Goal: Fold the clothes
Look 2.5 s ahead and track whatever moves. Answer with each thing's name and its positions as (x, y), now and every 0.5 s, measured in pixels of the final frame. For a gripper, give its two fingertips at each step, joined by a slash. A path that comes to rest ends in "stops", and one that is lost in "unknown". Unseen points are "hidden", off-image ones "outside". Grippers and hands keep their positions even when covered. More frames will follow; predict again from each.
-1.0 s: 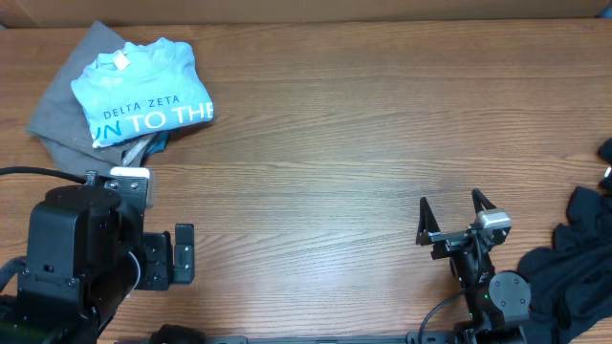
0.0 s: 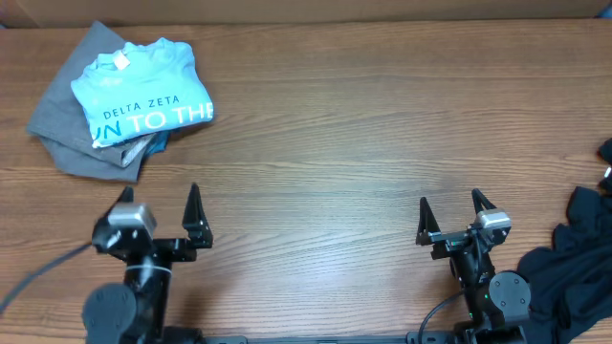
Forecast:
robot's left gripper: (133, 189)/(192, 185) (154, 197)/(206, 194) (170, 206)/(215, 200) stops

